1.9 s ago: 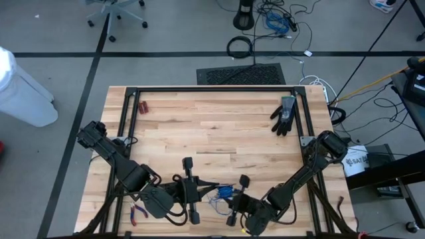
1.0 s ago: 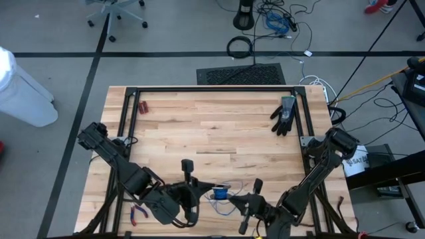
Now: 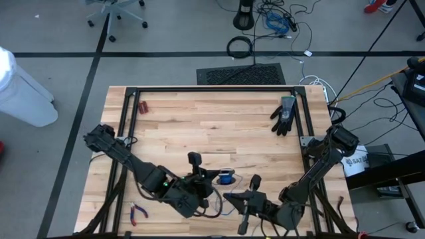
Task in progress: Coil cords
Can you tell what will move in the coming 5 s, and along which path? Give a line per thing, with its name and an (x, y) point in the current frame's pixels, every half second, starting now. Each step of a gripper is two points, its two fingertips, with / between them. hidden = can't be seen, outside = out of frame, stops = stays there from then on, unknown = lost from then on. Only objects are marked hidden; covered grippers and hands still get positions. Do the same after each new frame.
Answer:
black spool of blue wire: (226, 177) (228, 180) (231, 183) (233, 186) (232, 187) (231, 189) (230, 189) (230, 189) (222, 197) (222, 196) (224, 192)
loose blue wire: (230, 199) (230, 201) (231, 203) (232, 204) stops
robot's left gripper: (218, 170)/(218, 171) (224, 170)/(224, 171) (228, 172)/(228, 172) (226, 179)/(226, 179) (225, 182)/(225, 182) (223, 182)/(224, 183) (224, 182)/(224, 182) (223, 182)/(223, 183) (216, 188)/(216, 188) (215, 187)/(215, 188) (217, 185)/(217, 185)
robot's right gripper: (223, 194)/(223, 194) (218, 184)/(218, 184) (218, 180)/(218, 180) (220, 183)/(221, 183) (235, 213)/(237, 207) (234, 214)/(236, 208) (220, 203)/(223, 194) (218, 198)/(219, 197) (227, 195)/(227, 194) (232, 206)/(233, 203) (225, 214)/(228, 206)

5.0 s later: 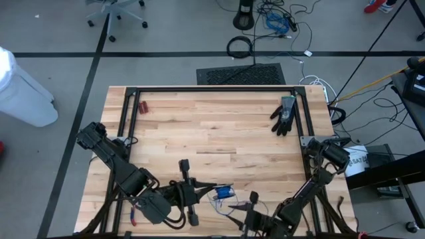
black spool of blue wire: (224, 192) (224, 191) (223, 191) (222, 192) (220, 199) (220, 199) (223, 191) (225, 180) (230, 175) (234, 174) (235, 177)
loose blue wire: (234, 206) (233, 206) (233, 206) (233, 206) (236, 206) (241, 202) (242, 200) (243, 200) (243, 201) (239, 202) (236, 203)
robot's left gripper: (217, 185)/(217, 185) (217, 183)/(217, 184) (217, 183)/(217, 184) (215, 184)/(215, 185) (213, 190)/(213, 191) (213, 191)/(213, 192) (217, 184)/(217, 185) (218, 176)/(218, 177) (222, 170)/(222, 170) (227, 169)/(227, 169) (228, 170)/(229, 170)
robot's right gripper: (225, 214)/(228, 206) (216, 203)/(220, 194) (216, 199)/(217, 198) (225, 202)/(225, 202) (239, 199)/(239, 199) (248, 191)/(248, 191) (248, 194)/(248, 194) (248, 195)/(248, 195) (244, 196)/(244, 196) (226, 192)/(226, 192) (220, 189)/(220, 189)

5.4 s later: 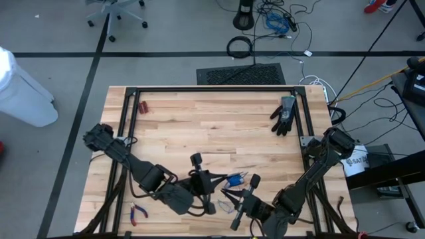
black spool of blue wire: (234, 181) (231, 189) (226, 189) (224, 191) (222, 189) (221, 175) (216, 156) (215, 153) (193, 131) (156, 96) (146, 89)
loose blue wire: (234, 204) (234, 204) (235, 204) (235, 206) (235, 208) (234, 206) (232, 193) (232, 191) (225, 182) (211, 169) (214, 162)
robot's left gripper: (227, 174)/(227, 175) (225, 182)/(225, 182) (218, 181)/(219, 182) (215, 183)/(215, 183) (215, 185)/(215, 186) (214, 168)/(215, 168) (210, 152)/(210, 153) (210, 151)/(210, 152) (197, 133)/(197, 134) (155, 94)/(155, 95) (145, 88)/(146, 89)
robot's right gripper: (222, 190)/(222, 190) (224, 188)/(224, 188) (227, 188)/(227, 188) (227, 189)/(227, 189) (235, 212)/(235, 209) (244, 210)/(245, 207) (239, 194)/(241, 188) (235, 189)/(236, 186) (248, 197)/(248, 197) (256, 204)/(256, 204) (274, 187)/(274, 187)

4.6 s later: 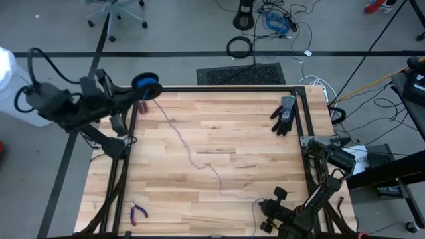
black spool of blue wire: (146, 86) (152, 95) (175, 120) (198, 145) (212, 162) (213, 169) (212, 169) (211, 171) (213, 175) (215, 180) (217, 182)
loose blue wire: (208, 165) (216, 164) (223, 171) (231, 179) (235, 183) (236, 185) (236, 185) (238, 185) (241, 186) (244, 187) (246, 187)
robot's left gripper: (148, 89)/(148, 89) (149, 92)/(149, 92) (168, 113)/(168, 113) (193, 142)/(193, 142) (208, 160)/(208, 161) (207, 164)/(207, 165) (207, 165)/(207, 165) (201, 166)/(201, 167) (202, 178)/(202, 178) (209, 176)/(209, 176) (209, 179)/(209, 179)
robot's right gripper: (259, 203)/(259, 203) (274, 183)/(274, 183) (263, 187)/(264, 185) (236, 194)/(239, 187) (208, 200)/(209, 192) (207, 198)/(209, 191) (207, 193)/(207, 192) (216, 192)/(216, 192) (222, 195)/(222, 195) (224, 194)/(224, 194) (227, 193)/(227, 193)

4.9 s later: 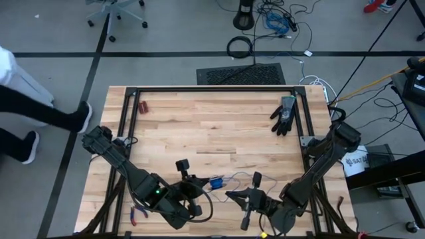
black spool of blue wire: (216, 183) (219, 180) (222, 180) (225, 182) (227, 183) (228, 183) (227, 189) (225, 196) (224, 198) (221, 198) (218, 200)
robot's left gripper: (209, 178)/(209, 178) (210, 177)/(210, 177) (215, 177)/(215, 177) (218, 179)/(218, 179) (219, 181)/(219, 181) (219, 181)/(219, 182) (221, 186)/(221, 186) (217, 193)/(218, 193) (217, 191)/(217, 191) (213, 193)/(213, 194) (212, 195)/(212, 195)
robot's right gripper: (226, 193)/(226, 193) (226, 191)/(226, 191) (213, 192)/(213, 192) (213, 188)/(213, 188) (213, 189)/(213, 189) (212, 189)/(212, 189) (212, 185)/(212, 185) (215, 191)/(215, 191) (220, 202)/(220, 202) (224, 209)/(224, 206) (217, 222)/(218, 218)

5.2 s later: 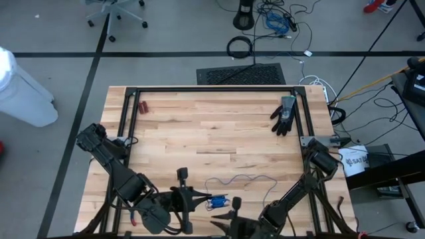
black spool of blue wire: (217, 202) (213, 209) (208, 213) (206, 215) (207, 215) (207, 215) (207, 215) (207, 215) (204, 213) (202, 207) (201, 203)
loose blue wire: (241, 184) (242, 185) (242, 186) (242, 187) (242, 187) (242, 187) (242, 187) (244, 189) (250, 195) (250, 203) (249, 209)
robot's left gripper: (211, 196)/(211, 196) (207, 201)/(207, 202) (202, 206)/(202, 207) (201, 207)/(201, 207) (201, 207)/(201, 208) (201, 207)/(201, 208) (201, 207)/(201, 208) (200, 207)/(200, 208) (199, 206)/(199, 206) (196, 200)/(196, 200) (195, 196)/(195, 197)
robot's right gripper: (211, 221)/(211, 217) outside outside/(207, 238) (205, 219)/(205, 215) (211, 218)/(212, 214) (206, 208)/(208, 199) (205, 199)/(206, 194) (212, 198)/(212, 198) (225, 212)/(225, 212) (239, 222)/(239, 222) (255, 228)/(255, 228)

